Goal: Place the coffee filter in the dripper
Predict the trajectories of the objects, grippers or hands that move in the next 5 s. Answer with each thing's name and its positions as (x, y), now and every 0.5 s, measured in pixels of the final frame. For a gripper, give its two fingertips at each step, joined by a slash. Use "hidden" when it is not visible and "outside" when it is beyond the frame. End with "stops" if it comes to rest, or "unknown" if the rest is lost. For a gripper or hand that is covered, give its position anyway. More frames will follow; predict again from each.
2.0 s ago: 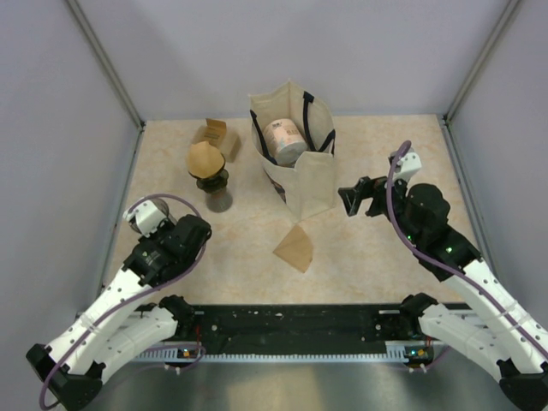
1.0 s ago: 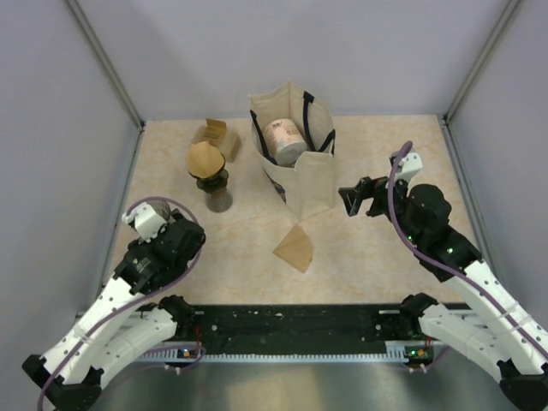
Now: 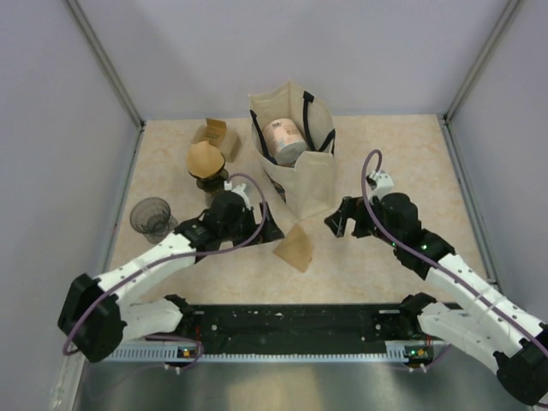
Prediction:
brown paper coffee filter: (295, 248) (295, 248) (295, 248) (295, 249) (292, 249) (290, 249) (299, 241) (291, 254) (291, 263) (290, 260) (292, 257)
robot's left gripper: (259, 241)/(283, 236) (266, 253)/(284, 250) (272, 251)/(284, 248) (272, 251)/(285, 248) (273, 251)/(285, 249) (273, 251)/(285, 249) (259, 243)/(284, 240) (262, 229)/(285, 231) (270, 249)/(288, 254) (271, 261)/(284, 265) (267, 261)/(280, 265)
robot's right gripper: (326, 220)/(351, 216) (310, 231)/(330, 233) (303, 242)/(318, 245) (298, 245)/(308, 247) (296, 245)/(301, 246) (299, 245)/(299, 245) (306, 236)/(307, 235) (300, 247)/(300, 246) (297, 255)/(297, 255) (299, 251)/(298, 251) (300, 250)/(300, 250)

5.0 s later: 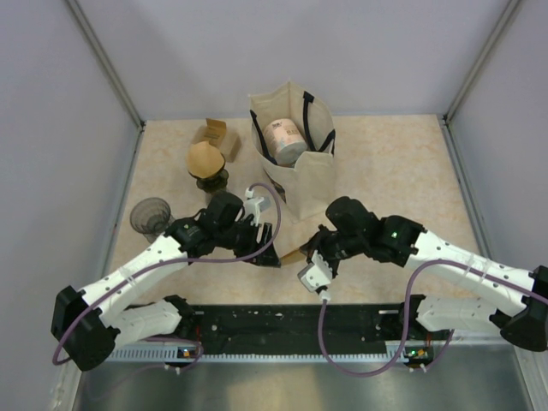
brown paper coffee filter: (292, 257) (292, 259) (291, 261) (296, 256) (290, 254) (280, 240) (272, 223) (286, 223) (286, 221) (290, 222) (291, 223)
robot's left gripper: (267, 261)/(280, 265) (267, 261)/(281, 265) (272, 258)/(284, 262) (281, 265)/(290, 269) (288, 261)/(288, 261) (273, 243)/(273, 243) (268, 235)/(268, 235) (280, 235)/(280, 235) (279, 233)/(279, 233) stops
robot's right gripper: (300, 251)/(300, 250) (302, 252)/(301, 252) (300, 254)/(300, 253) (298, 254)/(297, 253) (296, 255)/(296, 254) (301, 248)/(290, 215) (301, 202)/(332, 191) (288, 222)/(316, 219) (291, 227)/(318, 225) (289, 227)/(313, 226) (293, 228)/(306, 228)

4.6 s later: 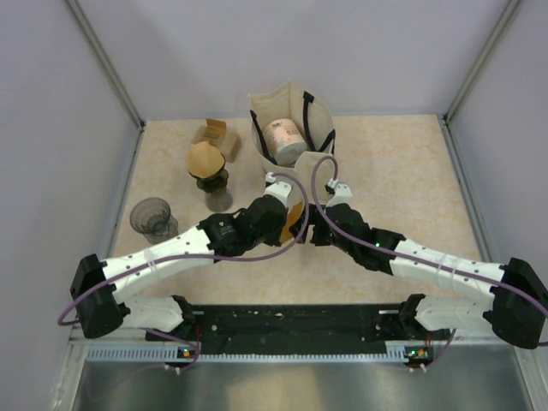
brown paper coffee filter: (290, 222) (292, 223) (293, 225) (293, 227) (289, 222) (283, 214) (249, 195) (206, 172) (169, 185) (159, 202) (156, 209)
robot's left gripper: (280, 229)/(280, 229) (280, 229)/(280, 229) (272, 222)/(272, 222) (268, 222)/(268, 222) (268, 224)/(268, 224) (267, 215)/(267, 215) (239, 200)/(239, 200) (188, 181)/(188, 181) (155, 197)/(155, 197) (150, 217)/(150, 217) (151, 223)/(151, 223)
robot's right gripper: (291, 227)/(313, 227) (293, 228)/(304, 229) (299, 226)/(299, 226) (299, 226)/(299, 225) (295, 229)/(300, 227) (286, 214)/(312, 202) (312, 199)/(342, 192) (316, 195)/(347, 190) (315, 197)/(346, 192) stops

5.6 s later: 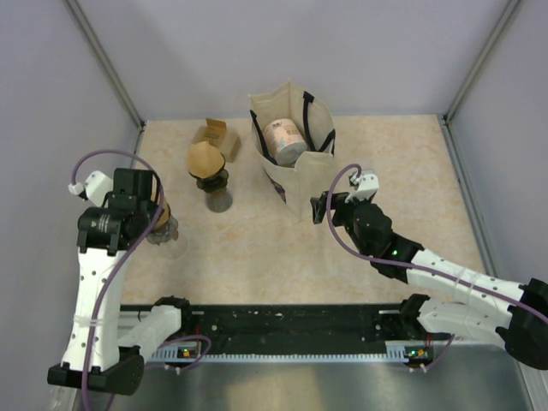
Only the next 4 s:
robot's left gripper: (141, 226)/(151, 213) (132, 218)/(153, 194) (144, 213)/(148, 209) (146, 228)/(149, 224) (149, 228)/(152, 225) (146, 228)/(152, 223) (142, 224)/(150, 216) (127, 203)/(153, 177) (151, 185)/(177, 167)
robot's right gripper: (313, 198)/(343, 194) (313, 198)/(343, 194) (313, 198)/(343, 194) (312, 199)/(343, 195) (312, 199)/(343, 194) (312, 199)/(343, 194) (312, 200)/(342, 195) (316, 200)/(348, 197) (333, 190)/(366, 190)

